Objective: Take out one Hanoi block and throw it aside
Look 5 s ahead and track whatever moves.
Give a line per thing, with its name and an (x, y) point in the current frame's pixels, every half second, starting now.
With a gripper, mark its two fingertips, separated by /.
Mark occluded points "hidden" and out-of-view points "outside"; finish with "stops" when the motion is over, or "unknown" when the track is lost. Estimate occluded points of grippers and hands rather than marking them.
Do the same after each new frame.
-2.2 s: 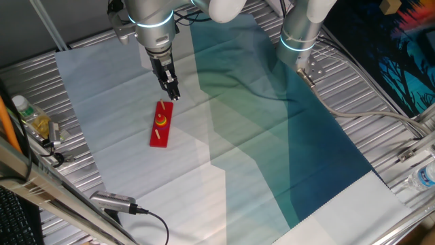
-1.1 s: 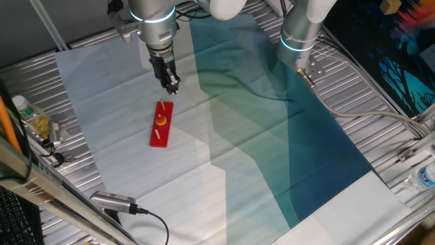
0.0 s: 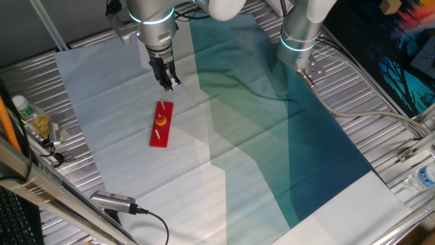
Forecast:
gripper: (168, 93)/(168, 93) (168, 92)/(168, 92) (167, 91)/(167, 91) (167, 91)/(167, 91) (167, 91)/(167, 91) (167, 90)/(167, 90) (167, 90)/(167, 90) (167, 90)/(167, 90) (167, 90)/(167, 90) (166, 96)/(159, 89) (163, 105)/(156, 98)

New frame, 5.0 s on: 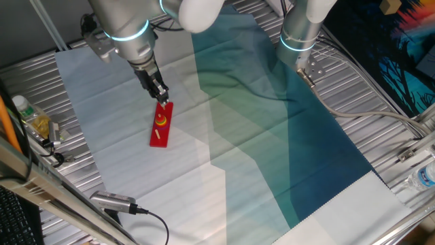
gripper: (163, 105)/(156, 98) (160, 113)/(153, 106) (160, 119)/(153, 110) (160, 120)/(154, 113) (161, 121)/(155, 113) (161, 121)/(154, 114) (161, 122)/(155, 114) stops

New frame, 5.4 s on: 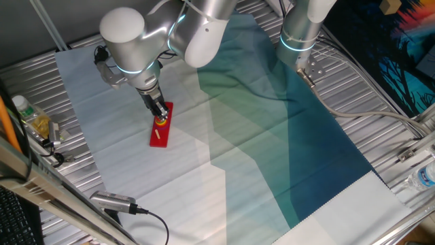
small red Hanoi ring: (160, 118) (160, 118) (161, 115) (162, 114) (166, 118) (171, 124) (172, 127) (173, 131) (174, 135) stops
gripper: (162, 120)/(159, 116) (162, 120)/(158, 116) (162, 117)/(158, 113) (163, 114)/(159, 110) (168, 120)/(165, 116) (171, 126)/(169, 121) (172, 129)/(169, 125) (172, 133)/(170, 128) (175, 137)/(172, 133) stops

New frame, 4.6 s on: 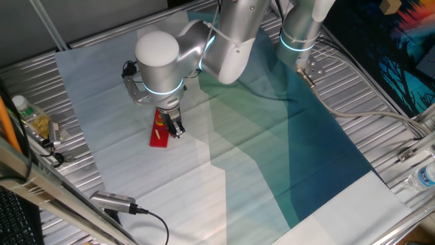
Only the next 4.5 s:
gripper: (175, 137)/(173, 133) (176, 139)/(173, 134) (176, 139)/(173, 135) (176, 139)/(173, 135) (176, 139)/(173, 135) (177, 141)/(172, 133) (177, 140)/(171, 131) (174, 130)/(171, 125) (173, 118)/(173, 118) (174, 111)/(174, 111)

